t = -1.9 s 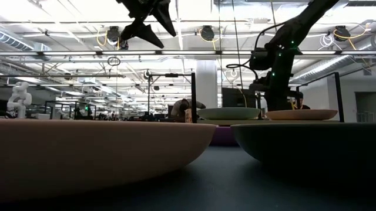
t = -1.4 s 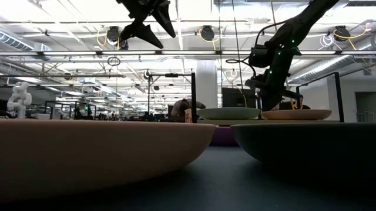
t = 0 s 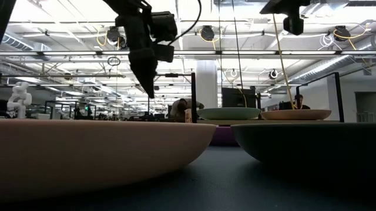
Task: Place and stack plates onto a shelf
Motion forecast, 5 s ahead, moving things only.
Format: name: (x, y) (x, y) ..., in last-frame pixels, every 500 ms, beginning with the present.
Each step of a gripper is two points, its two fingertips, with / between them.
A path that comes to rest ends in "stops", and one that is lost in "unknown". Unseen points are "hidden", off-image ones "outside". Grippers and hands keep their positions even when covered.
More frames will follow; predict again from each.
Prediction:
dark green plate: hidden hidden hidden hidden hidden hidden hidden hidden (155, 44) (165, 28) (174, 13)
robot's left gripper: (153, 99)/(152, 97) (146, 116)/(144, 117) (131, 119)/(132, 121) (107, 120)/(117, 119) (110, 123)/(120, 120) (109, 131)/(120, 128) (116, 135)/(120, 134) (127, 112)/(127, 111) (134, 45)/(134, 45) (147, 35)/(147, 35) (156, 22)/(156, 22)
robot's right gripper: (261, 12)/(261, 12) (255, 0)/(255, 0) outside (255, 0)/(255, 0) (255, 0)/(255, 0) (255, 1)/(255, 1) (255, 2)/(255, 2) (255, 2)/(255, 2) (255, 2)/(255, 2) outside outside

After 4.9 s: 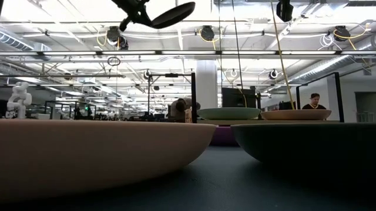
dark green plate: (173, 16) (181, 3) (206, 12) (230, 32) (236, 55) (232, 71) (228, 84) (225, 91) (228, 106) (229, 112) (229, 112)
robot's left gripper: (154, 26)/(154, 26) (166, 15)/(166, 15) (188, 28)/(188, 28) (208, 46)/(208, 45) (213, 60)/(213, 60) (214, 71)/(214, 71) (208, 76)/(209, 76) (208, 76)/(209, 76) (212, 84)/(213, 83) (214, 72)/(215, 71) (212, 16)/(214, 14)
robot's right gripper: outside outside outside outside outside outside outside outside outside (265, 2)/(265, 2) (244, 58)/(244, 58)

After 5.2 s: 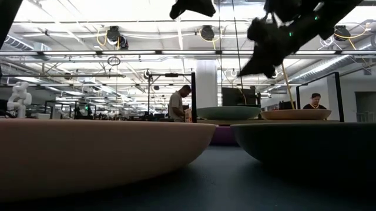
robot's left gripper: (212, 14)/(214, 12) (198, 39)/(200, 37) (181, 48)/(182, 45) (181, 48)/(182, 45) (180, 48)/(182, 45) (172, 55)/(174, 52) (148, 67)/(150, 64) (142, 62)/(145, 59) (137, 59)/(139, 55) stops
robot's right gripper: (243, 78)/(243, 78) (243, 101)/(243, 101) (242, 105)/(242, 105) (242, 103)/(242, 103) (255, 81)/(255, 81) (264, 56)/(264, 56) (282, 63)/(282, 63) (281, 68)/(283, 70) (287, 74)/(296, 80) (282, 95)/(299, 107) (278, 117)/(292, 128)

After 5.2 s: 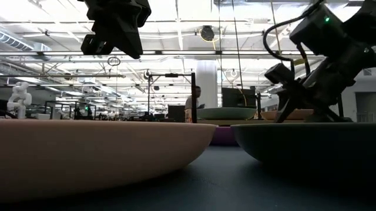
purple plate: (233, 136) (233, 128) (229, 108) (225, 70) (224, 39) (228, 27) (230, 19) (227, 28) (241, 47) (258, 69) (278, 77)
robot's left gripper: (137, 57)/(140, 54) (138, 57)/(140, 53) (135, 58)/(138, 55) (135, 59)/(137, 55) (136, 52)/(138, 48) (137, 47)/(138, 44) (137, 46)/(139, 43) (140, 44)/(142, 41) stops
robot's right gripper: (274, 123)/(287, 133) (280, 134)/(283, 136) (271, 122)/(271, 123) (261, 86)/(261, 86) (257, 56)/(257, 56) (261, 39)/(261, 39) (259, 31)/(259, 31) (256, 34)/(256, 34) (266, 47)/(266, 47) (279, 60)/(279, 60) (292, 63)/(292, 63)

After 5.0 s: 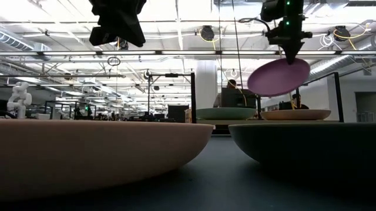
purple plate: (278, 77) (287, 85) (291, 88) (291, 90) (295, 96) (298, 104) (300, 112) stops
robot's left gripper: (142, 46)/(144, 43) (145, 51)/(147, 48) stops
robot's right gripper: (292, 63)/(292, 63) (294, 71)/(294, 71) (291, 72)/(291, 72) (287, 75)/(287, 75) (290, 85)/(290, 85) (289, 86)/(289, 85) (286, 73)/(287, 73) (305, 78)/(305, 79) (334, 102)/(334, 102) (321, 108)/(321, 108) (309, 110)/(309, 110)

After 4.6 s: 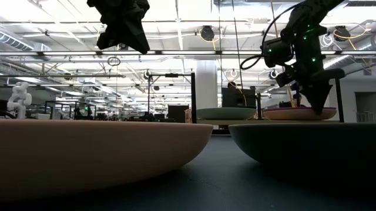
peach plate: (300, 115) (298, 115) (298, 115) (298, 115) (298, 115) (294, 115) (291, 115) stops
purple plate: (300, 112) (298, 113) (298, 113) (298, 113) (298, 113) (294, 113) stops
robot's left gripper: (147, 53)/(149, 51) (147, 53)/(149, 51) (147, 53)/(149, 51) (149, 52)/(151, 50) (152, 45)/(153, 42) (152, 45)/(154, 42) (152, 45)/(153, 42) (134, 47)/(136, 43) (109, 49)/(113, 33) (91, 47)/(92, 28) (74, 36)/(69, 13)
robot's right gripper: (319, 108)/(319, 108) (307, 110)/(307, 110) (306, 92)/(306, 92) (296, 99)/(296, 99) (288, 112)/(288, 112) (282, 113)/(282, 113) (277, 107)/(277, 107) (280, 79)/(280, 79) (277, 53)/(277, 53) (276, 39)/(276, 39) (282, 29)/(282, 29)

